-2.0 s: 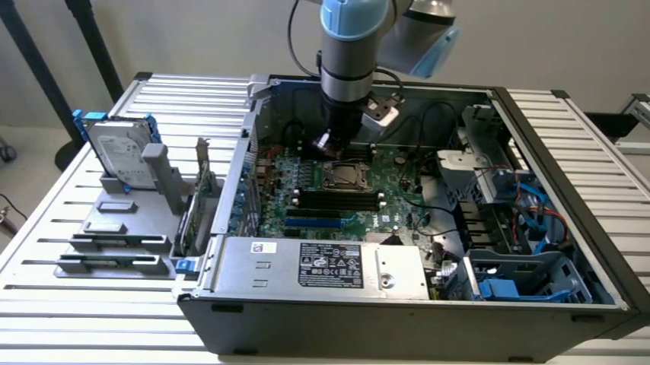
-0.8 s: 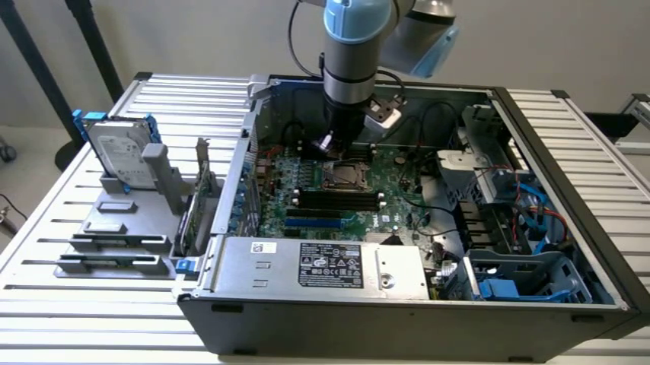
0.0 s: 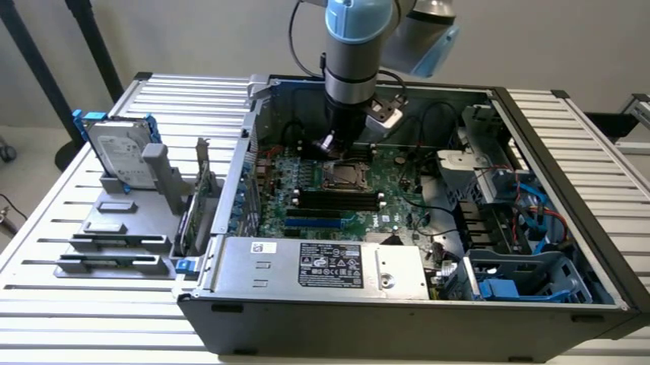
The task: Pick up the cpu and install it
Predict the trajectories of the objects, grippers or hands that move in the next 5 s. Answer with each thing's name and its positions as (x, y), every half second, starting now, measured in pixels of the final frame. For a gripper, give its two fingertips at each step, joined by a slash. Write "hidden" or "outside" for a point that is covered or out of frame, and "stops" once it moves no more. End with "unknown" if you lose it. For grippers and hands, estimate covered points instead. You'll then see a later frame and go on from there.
metal CPU socket lever: (344, 160) (341, 157) (338, 154) (335, 152) (334, 151) (334, 151) (334, 151) (334, 151) stops
gripper: (342, 159)/(342, 158) (341, 153)/(341, 153) (337, 149)/(337, 149) (329, 147)/(330, 147) (323, 147)/(324, 147) (323, 149)/(323, 149) (323, 150)/(323, 149) (323, 152)/(323, 152) (325, 154)/(325, 154) stops

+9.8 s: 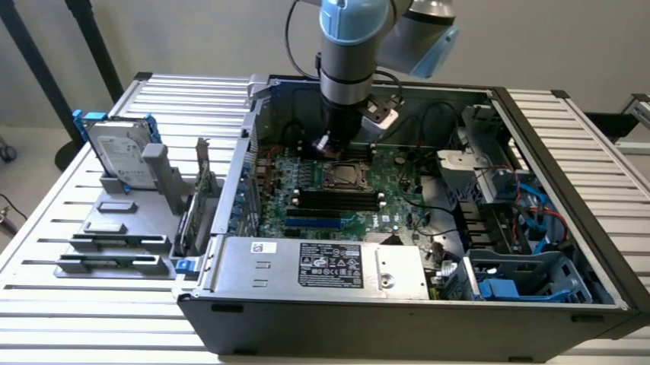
gripper: (338, 158)/(339, 158) (340, 159)/(340, 159) (340, 160)/(340, 159) (342, 160)/(342, 160) (346, 160)/(347, 160) (349, 160)/(350, 160) stops

